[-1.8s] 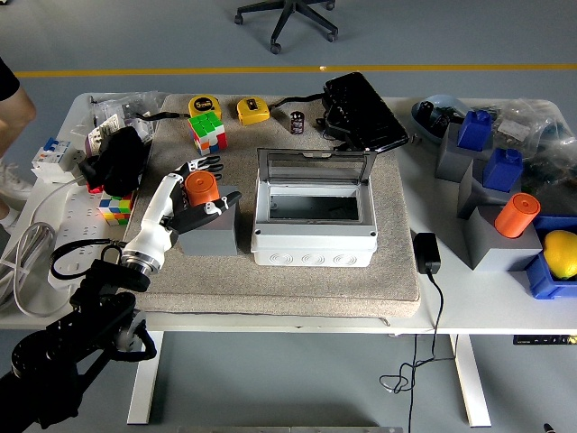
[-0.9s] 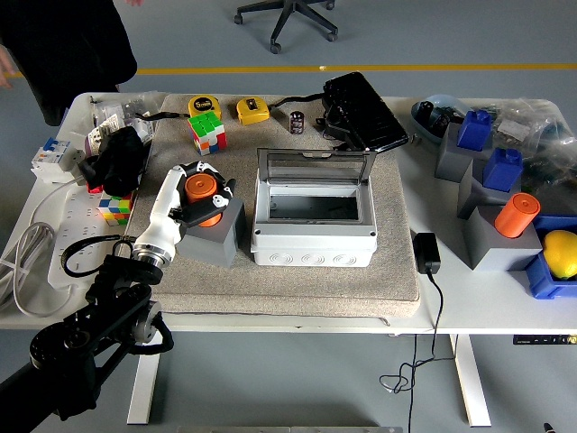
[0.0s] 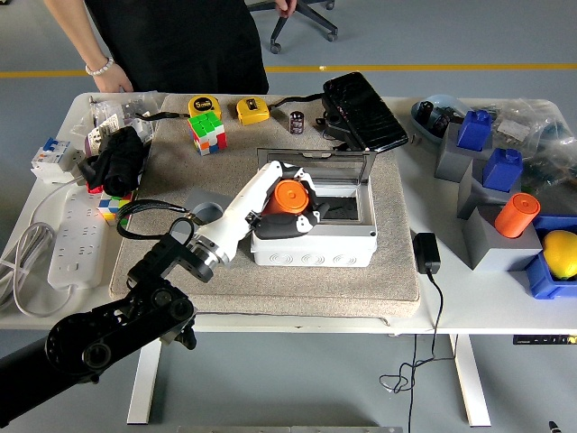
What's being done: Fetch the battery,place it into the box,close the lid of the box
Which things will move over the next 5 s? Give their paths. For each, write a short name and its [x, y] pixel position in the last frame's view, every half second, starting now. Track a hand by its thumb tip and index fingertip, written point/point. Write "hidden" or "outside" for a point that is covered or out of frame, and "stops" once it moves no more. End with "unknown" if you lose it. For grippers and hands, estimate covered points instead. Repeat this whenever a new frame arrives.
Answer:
orange cylindrical battery: [287, 201] [347, 204] [330, 195] [324, 194] [318, 202] [311, 207] [307, 207] [299, 205] [300, 206] [318, 204] [333, 206]
left robot hand: [327, 207]/[316, 201] [391, 224]/[380, 197] [362, 218]/[360, 190] [353, 218]/[353, 189] [353, 221]/[353, 191] [368, 227]/[373, 181] [384, 230]/[390, 167] [349, 216]/[340, 172] [301, 228]/[289, 192] [345, 250]/[335, 215] [387, 223]/[378, 181]
human hand with bracelet on the left: [132, 89]/[122, 98] [165, 74]/[161, 80] [173, 68]/[168, 74] stops
human hand with watch on the right: [278, 7]/[283, 16] [293, 81]/[305, 96] [291, 124]/[304, 141] [290, 142]/[303, 162] [289, 141]/[303, 165] [289, 140]/[304, 167] [290, 140]/[304, 169] [290, 141]/[302, 167] [289, 140]/[304, 170] [289, 140]/[304, 170] [289, 142]/[302, 160]

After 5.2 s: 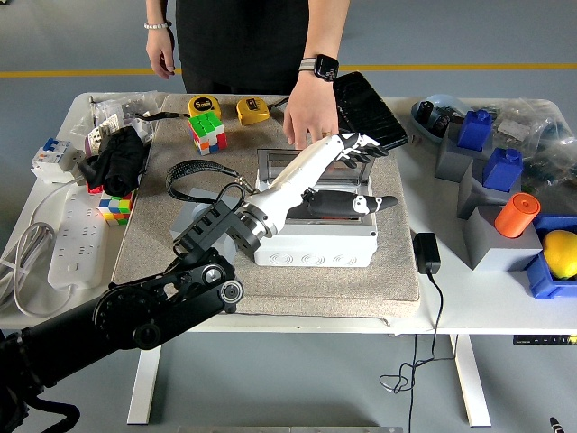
transparent hinged box lid: [316, 166] [316, 167] [316, 170] [315, 191] [314, 200] stops
left robot hand: [397, 200]/[388, 152] [367, 171]/[354, 121] [335, 185]/[320, 145] [345, 219]/[329, 183] [349, 182]/[333, 152] [271, 128]/[265, 117] [212, 108]/[209, 106] [198, 104]/[196, 100] [186, 98]/[184, 94] stops
human hand with bracelet on the left: [172, 71]/[168, 78] [173, 71]/[168, 78] [174, 71]/[169, 78] [171, 72]/[167, 79] [179, 34]/[176, 40] outside outside outside outside outside outside
human hand with watch on the right: [289, 143]/[300, 153] [283, 128]/[295, 152] [284, 131]/[293, 153] [284, 134]/[289, 158] [275, 130]/[287, 160] [168, 63]/[171, 74] [124, 58]/[120, 68] outside outside outside outside

